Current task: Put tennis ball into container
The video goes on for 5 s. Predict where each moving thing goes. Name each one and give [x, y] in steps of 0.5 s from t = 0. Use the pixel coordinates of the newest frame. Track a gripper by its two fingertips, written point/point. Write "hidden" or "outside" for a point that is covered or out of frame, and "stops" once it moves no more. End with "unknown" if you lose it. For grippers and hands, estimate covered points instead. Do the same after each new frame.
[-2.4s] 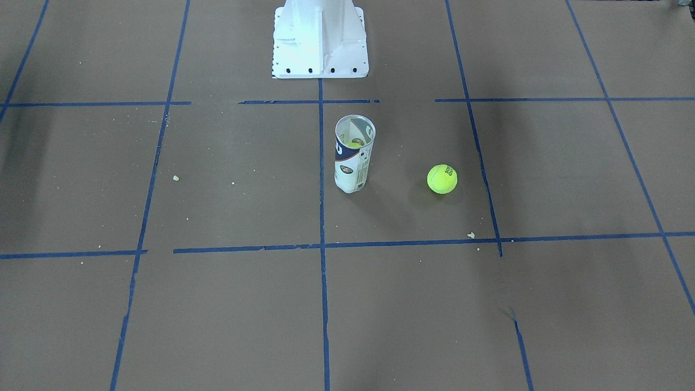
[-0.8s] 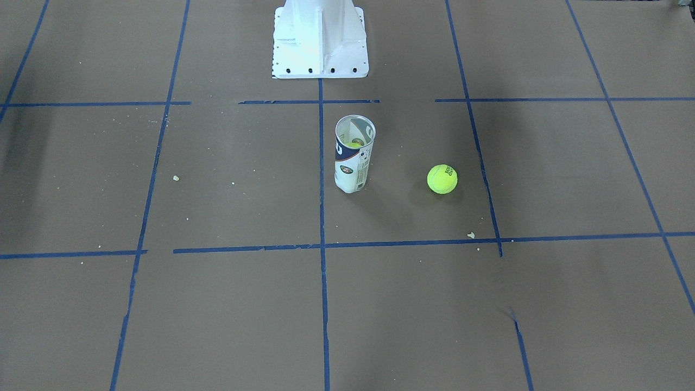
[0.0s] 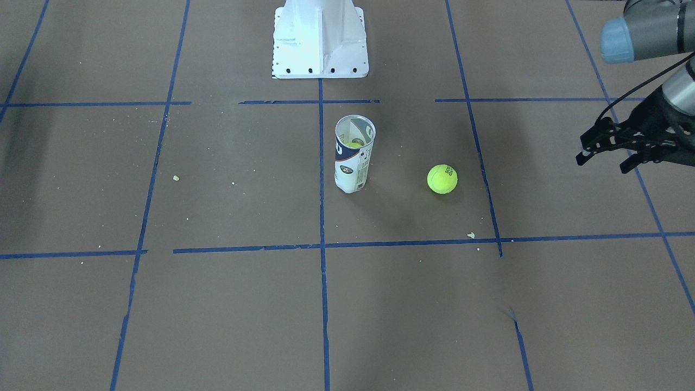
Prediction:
yellow tennis ball: [442, 179] [442, 179] [442, 179] [442, 179] [442, 179] [442, 179] [442, 179] [439, 163] [433, 142] [400, 118] [370, 116]
robot's left gripper: [623, 169]/[582, 162] [528, 175]/[489, 174] [479, 179]/[442, 182] [473, 182]/[438, 186] [466, 179]/[431, 183] [463, 179]/[428, 182] [455, 181]/[430, 183] [461, 171]/[435, 173] [447, 144]/[418, 148] [412, 119]/[383, 125] [379, 117]/[350, 124]

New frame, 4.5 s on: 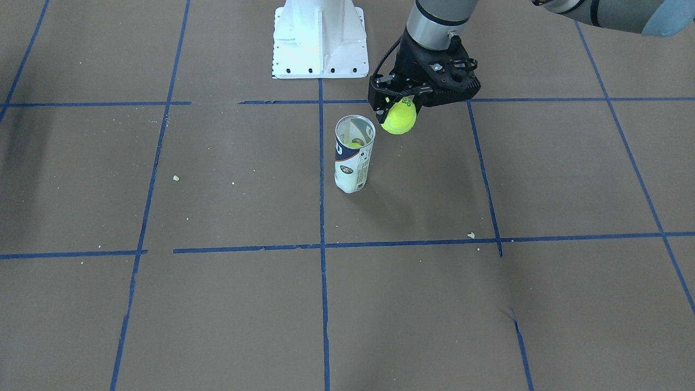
yellow tennis ball: [399, 116] [368, 116] [363, 120] [362, 124] [361, 128] [358, 135] stops
robot's left gripper: [410, 119]/[381, 125] [378, 117]/[349, 125] [373, 121]/[343, 129] [374, 127]/[345, 135] [375, 129]/[345, 137] [379, 127]/[343, 137] [384, 126]/[344, 137] [468, 158]/[423, 164] [616, 182]/[566, 181] outside/[671, 177] outside

